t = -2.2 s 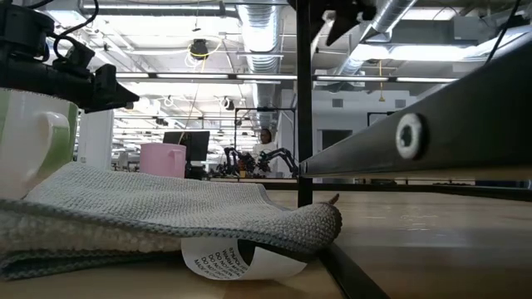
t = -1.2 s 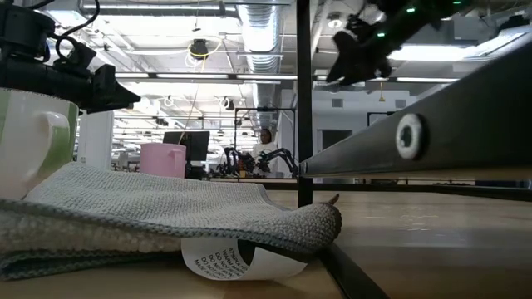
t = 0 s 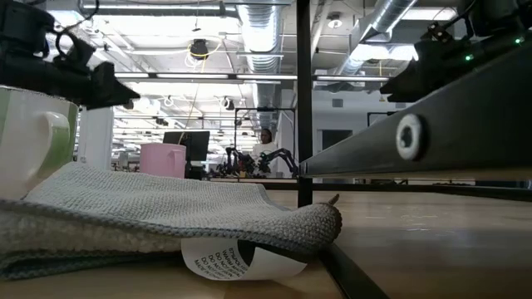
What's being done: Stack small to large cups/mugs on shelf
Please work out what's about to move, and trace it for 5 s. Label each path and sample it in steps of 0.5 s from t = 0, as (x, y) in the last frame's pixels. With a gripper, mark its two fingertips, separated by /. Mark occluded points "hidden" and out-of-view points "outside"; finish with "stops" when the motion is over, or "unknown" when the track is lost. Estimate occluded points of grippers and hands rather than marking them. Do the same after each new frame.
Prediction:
robot's left gripper: (129, 100)/(140, 95) (139, 56)/(137, 42) outside outside outside (94, 17)/outside (82, 57)/(80, 28) (74, 78)/(80, 54) (103, 72)/(103, 45) (86, 85)/(83, 58) (48, 91)/(42, 76)
robot's right gripper: (381, 101)/(389, 109) (381, 102)/(389, 110) (381, 102)/(389, 110) (381, 102)/(389, 111) (380, 101)/(389, 111) (378, 112)/(388, 122) (375, 132)/(386, 139) (375, 135)/(386, 141) stops

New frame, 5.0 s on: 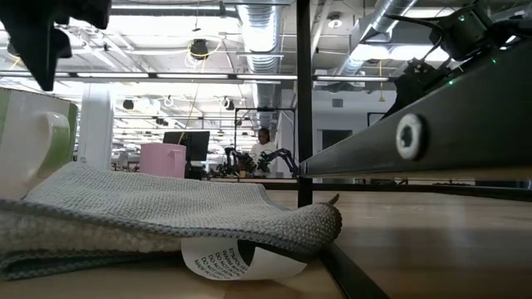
green and white striped mug: (23, 153) (23, 153) (23, 153) (22, 154) (22, 154) (22, 154) (22, 153) (26, 150) (78, 124) (142, 93) (202, 97)
robot's left gripper: (48, 91)/(42, 76) (22, 107)/(14, 100) (14, 120)/(3, 120) (8, 125)/outside (1, 125)/(0, 127) outside/(4, 127) outside/(0, 126) (22, 129)/(22, 129) (73, 127)/(73, 127) (147, 84)/(147, 84) (203, 95)/(203, 95)

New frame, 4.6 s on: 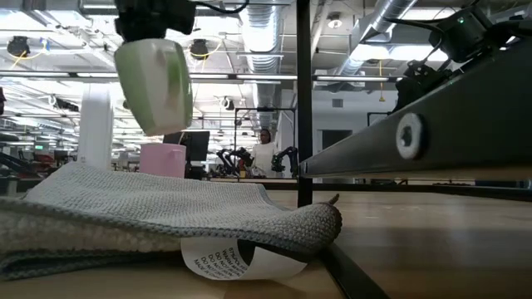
green and white striped mug: (155, 86) (214, 100) (263, 119) (283, 126) (304, 133) (328, 134) (346, 141) (343, 145) (341, 148) (339, 148) (336, 151)
robot's left gripper: (157, 85)/(157, 85) (216, 96)/(216, 96) (262, 113)/(262, 113) (291, 127)/(291, 126) (302, 127)/(302, 127) (325, 122)/(325, 122) (338, 134)/(338, 134) (333, 147)/(333, 147) (331, 149)/(331, 148) (331, 147)/(331, 146) (327, 142)/(326, 141)

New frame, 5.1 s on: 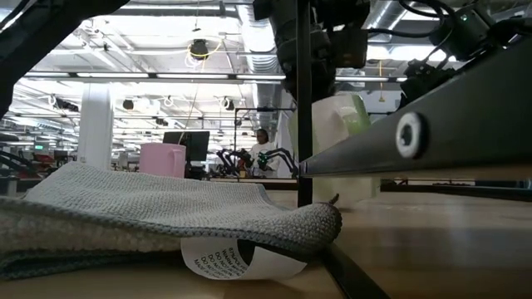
green and white striped mug: (335, 151) (326, 155) (325, 155) (322, 154) (322, 155) (326, 157) stops
robot's left gripper: (328, 139)/(327, 138) (323, 137)/(323, 137) (320, 139)/(320, 138) (319, 139)/(319, 138) (320, 140)/(320, 139) (321, 140)/(321, 139) (321, 141)/(320, 137) (316, 128)/(316, 121) (296, 59)/(293, 45) outside outside

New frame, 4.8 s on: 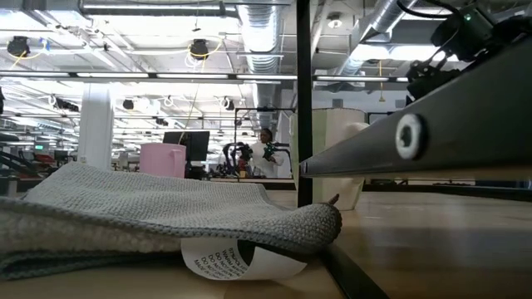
robot's left gripper: outside (169, 33)/(162, 22) (145, 71)/(135, 62) (140, 73)/(131, 64) (141, 77)/(136, 72) (132, 103)/(125, 102) (132, 100)/(123, 97) (132, 101)/(123, 98) (130, 104)/(122, 101) stops
robot's right gripper: (383, 148)/(392, 151) (379, 140)/(388, 145) (378, 138)/(388, 145) (378, 139)/(388, 145) (377, 132)/(381, 138) (370, 88)/(363, 98) (333, 81)/(321, 91) (318, 96)/(309, 103) (325, 133)/(309, 133) (319, 139)/(300, 135) (317, 137)/(297, 132)

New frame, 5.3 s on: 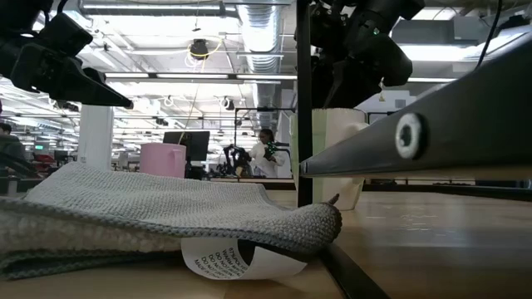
green and white striped mug: (328, 159) (328, 159) (328, 159) (329, 159) (334, 158) (342, 158) (370, 129) (409, 80) (467, 40) (513, 27) hidden
robot's right gripper: (316, 137)/(298, 133) (315, 152)/(296, 146) (313, 151)/(300, 148) (308, 150)/(304, 149) (309, 149)/(308, 149) (317, 151)/(317, 151) (332, 135)/(331, 136) (367, 80)/(366, 81) (431, 53)/(431, 54) (515, 26)/(514, 28) outside

